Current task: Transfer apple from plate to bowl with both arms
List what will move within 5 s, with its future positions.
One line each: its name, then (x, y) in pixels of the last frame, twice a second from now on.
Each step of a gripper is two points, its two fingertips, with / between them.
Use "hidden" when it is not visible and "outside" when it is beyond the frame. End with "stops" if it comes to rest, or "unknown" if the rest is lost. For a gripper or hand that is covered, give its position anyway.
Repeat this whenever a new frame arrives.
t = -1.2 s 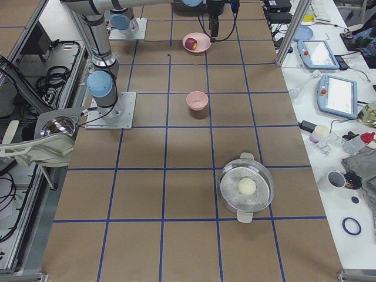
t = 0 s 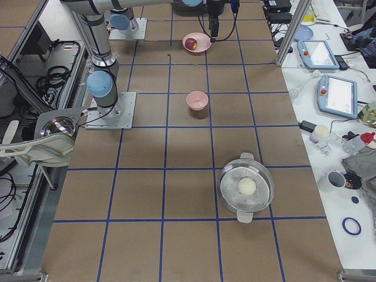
red apple: (191, 43) (191, 43) (191, 43) (191, 43) (191, 43) (191, 43) (191, 43) (194, 38) (198, 30) (202, 20) (203, 23)
small pink bowl: (197, 100) (197, 100) (197, 100) (197, 100) (197, 100) (197, 100) (197, 100) (201, 95) (203, 85) (200, 75) (200, 75)
left gripper: outside outside (190, 25)/(201, 28) (189, 30)/(200, 33) (187, 37)/(198, 40) (187, 39)/(197, 43) (187, 41)/(196, 45) (191, 36)/(199, 40) (196, 27)/(203, 32) (200, 18)/(206, 23) (201, 20)/(206, 26)
right gripper: (213, 42)/(213, 39) (213, 43)/(213, 39) (213, 43)/(213, 39) (213, 52)/(213, 48) (211, 67)/(211, 63) (205, 88)/(206, 83) (199, 109)/(201, 104) (203, 105)/(204, 102) (205, 94)/(206, 92) (203, 81)/(203, 79) (205, 73)/(205, 70)

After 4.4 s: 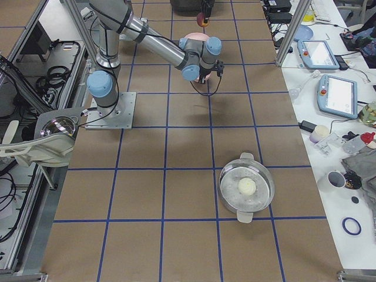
red apple: (202, 20) (203, 23) (203, 25) (203, 32) (201, 46) (200, 54) (200, 63) (200, 71) (200, 73) stops
left gripper: (200, 17)/(206, 22) (201, 20)/(206, 25) (202, 22)/(206, 28) (201, 29)/(205, 35) (199, 42)/(203, 48) (199, 51)/(203, 56) (200, 59)/(204, 65) (200, 67)/(204, 73) (201, 64)/(205, 70) (202, 60)/(206, 67) outside
right gripper: (202, 83)/(203, 80) (204, 75)/(205, 72) (207, 67)/(207, 63) (208, 59)/(208, 55) (210, 50)/(210, 47) (210, 49)/(210, 46) (211, 49)/(211, 46) stops

